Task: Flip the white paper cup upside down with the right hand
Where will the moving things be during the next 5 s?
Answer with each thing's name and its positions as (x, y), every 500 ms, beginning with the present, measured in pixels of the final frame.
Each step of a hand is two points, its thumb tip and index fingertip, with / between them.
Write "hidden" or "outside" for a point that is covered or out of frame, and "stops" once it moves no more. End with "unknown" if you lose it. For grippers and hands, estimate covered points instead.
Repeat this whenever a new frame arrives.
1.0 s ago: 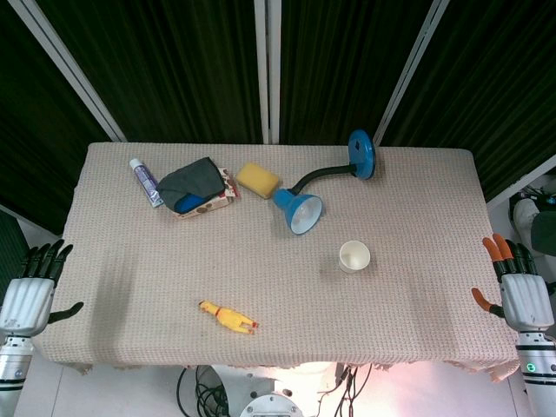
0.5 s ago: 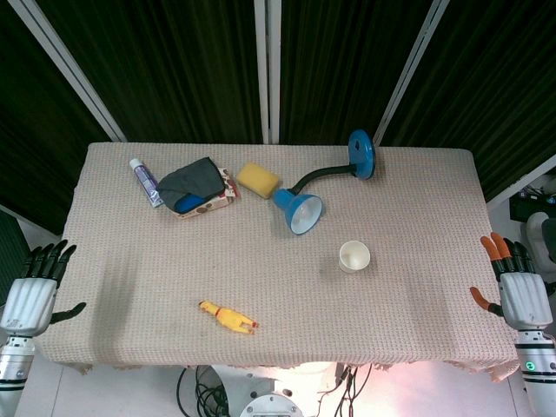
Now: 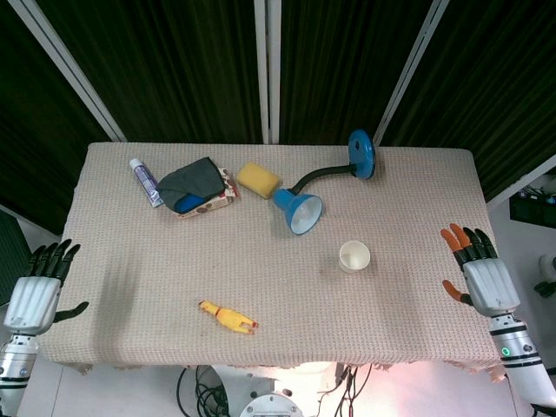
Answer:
white paper cup: (354, 257) (354, 257) (354, 257) (354, 257) (355, 255) (346, 261) (348, 264) (356, 269) stops
right robot hand: (444, 281)/(442, 230) (391, 280)/(371, 233) (362, 276)/(339, 232) (356, 273)/(334, 235) (357, 268)/(344, 242) (349, 273)/(343, 245) (354, 274)/(352, 245) (358, 282)/(356, 239) (365, 288)/(356, 233) (373, 286)/(343, 239) (353, 284)/(328, 248)

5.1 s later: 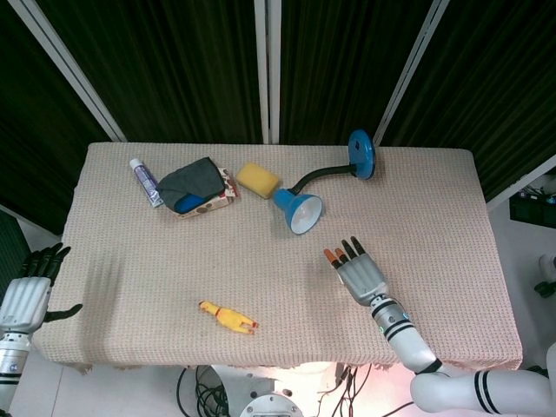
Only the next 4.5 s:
white paper cup: (357, 269) (357, 269) (357, 268) (356, 264) (343, 260) (346, 253) (346, 264) (352, 269) (358, 271) (358, 272)
left robot hand: (82, 305)/(69, 248) (81, 306)/(69, 248) (81, 307)/(70, 251) (82, 308)/(71, 250) (84, 308)/(75, 250) (89, 307)/(80, 250) stops
right robot hand: (349, 283)/(325, 250) (347, 281)/(326, 252) (346, 279)/(329, 258) (345, 275)/(331, 256) (335, 271)/(325, 246) (347, 260)/(343, 232) (348, 270)/(343, 243) (352, 277)/(345, 249) (367, 286)/(363, 244) (383, 290)/(385, 234)

